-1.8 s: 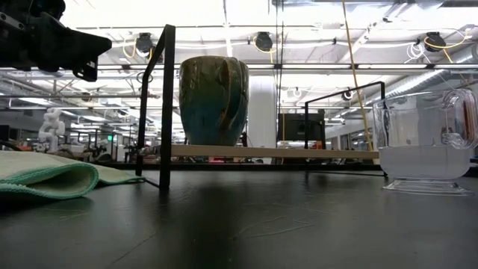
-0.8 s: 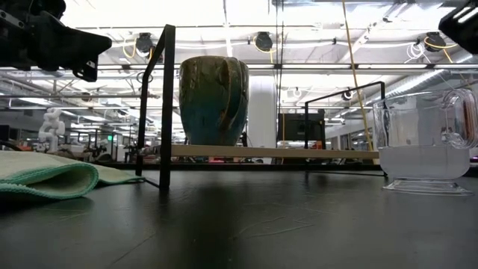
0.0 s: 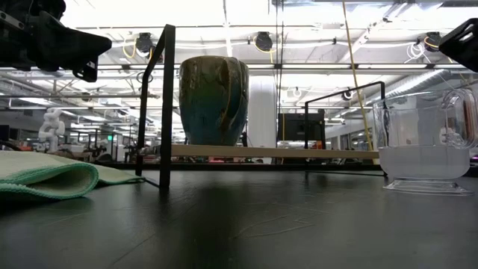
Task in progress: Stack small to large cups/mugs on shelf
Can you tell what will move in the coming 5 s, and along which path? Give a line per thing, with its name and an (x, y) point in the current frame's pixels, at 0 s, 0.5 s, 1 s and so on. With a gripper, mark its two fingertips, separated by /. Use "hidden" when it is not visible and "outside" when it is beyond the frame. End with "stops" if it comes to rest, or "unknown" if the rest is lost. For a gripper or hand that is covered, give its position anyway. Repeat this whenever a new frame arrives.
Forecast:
orange plastic mug: hidden hidden hidden hidden hidden (465, 16) (436, 26) (395, 69) (371, 95) (365, 112) (363, 115)
clear footed mug: (425, 140) (425, 140) (425, 140) (425, 140) (422, 141) (413, 141) stops
right gripper: (441, 46)/(477, 41) (439, 60)/(477, 49) (428, 66)/(477, 52) (422, 53)/(477, 39) (406, 29)/(460, 14) (370, 20)/(425, 2) (331, 22)/(385, 6) (339, 43)/(368, 37) (340, 64)/(358, 60) (340, 76)/(358, 72) (323, 69)/(355, 66)

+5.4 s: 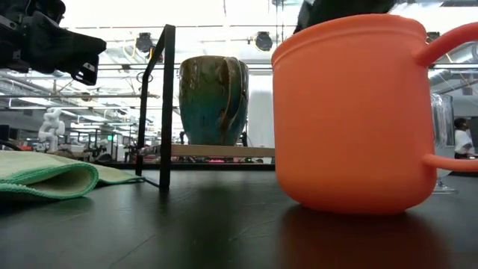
left gripper: (105, 45)/(94, 81) (105, 46)/(94, 81) (105, 46)/(94, 81) (105, 46)/(94, 80) (105, 46)/(94, 80) (100, 38)/(95, 75) (111, 20)/(105, 60) (147, 1)/(133, 35) (184, 1)/(168, 16) (219, 0)/(202, 0) (251, 0)/(230, 17)
right gripper: (297, 49)/(340, 49) outside (387, 4)/(415, 0) (396, 24)/(416, 10) (405, 45)/(418, 20) (411, 61)/(420, 32) (415, 71)/(422, 39) stops

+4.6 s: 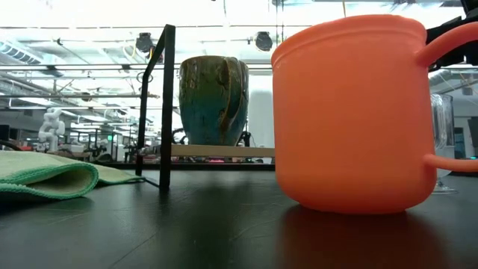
left gripper: (228, 0)/(209, 0) (259, 0)/(237, 24) (273, 3)/(249, 31) (295, 25)/(265, 43) (319, 50)/(282, 57) (332, 67)/(287, 69) (334, 69)/(286, 72) (337, 65)/(293, 66) (329, 64)/(293, 64) (310, 70)/(281, 70) (299, 73)/(276, 74)
right gripper: (415, 71)/(422, 39) (415, 73)/(422, 41) (415, 73)/(422, 41) (415, 75)/(421, 43) (416, 76)/(421, 45) (417, 80)/(420, 50) (417, 83)/(419, 54) (415, 83)/(415, 54) stops

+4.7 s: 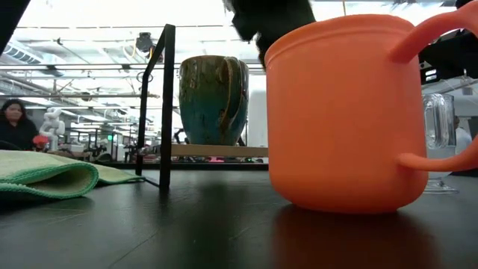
orange plastic mug: (356, 112) (356, 112) (356, 112) (365, 94) (364, 68) (355, 37) (347, 6) (311, 4) (274, 3) (260, 0) (261, 2)
left gripper: (302, 73)/(276, 73) (298, 73)/(276, 74) (294, 73)/(276, 75) (303, 56)/(287, 58) (307, 38)/(293, 40) (307, 21)/(296, 22) (308, 3)/(298, 4) (277, 0)/(269, 0) (245, 0)/(239, 0) (236, 0)/(230, 0) (238, 0)/(232, 1)

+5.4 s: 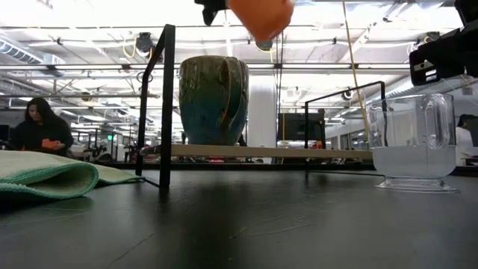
orange plastic mug: (261, 9) (283, 45) (285, 70) (278, 95) (275, 102) (274, 110) (274, 118) stops
left gripper: (239, 0)/(233, 4) (262, 39)/(256, 41) (264, 63)/(258, 65) (261, 84)/(255, 86) (259, 89)/(253, 91) (260, 97)/(254, 98) (261, 105)/(255, 105) (261, 105)/(255, 105) (262, 104)/(252, 105) (264, 97)/(247, 99) (262, 80)/(243, 84)

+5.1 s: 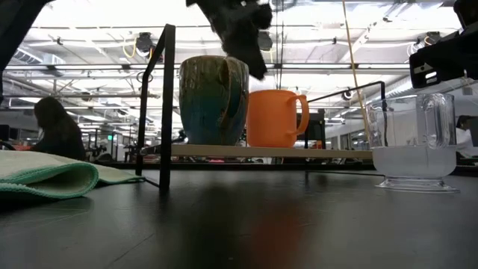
left gripper: (262, 77)/(242, 81) (229, 65)/(217, 62) (202, 45)/(183, 47) (173, 34)/(145, 48) (158, 36)/(129, 60) (150, 30)/(127, 60) (146, 22)/(128, 55) stops
right gripper: (414, 84)/(417, 52) (414, 85)/(418, 49) (415, 87)/(412, 58) (413, 80)/(413, 51) (411, 69)/(416, 35) (410, 61)/(417, 20) (407, 53)/(410, 10) (397, 45)/(395, 3) (384, 43)/(385, 18) (372, 49)/(390, 64) (361, 78)/(375, 105)

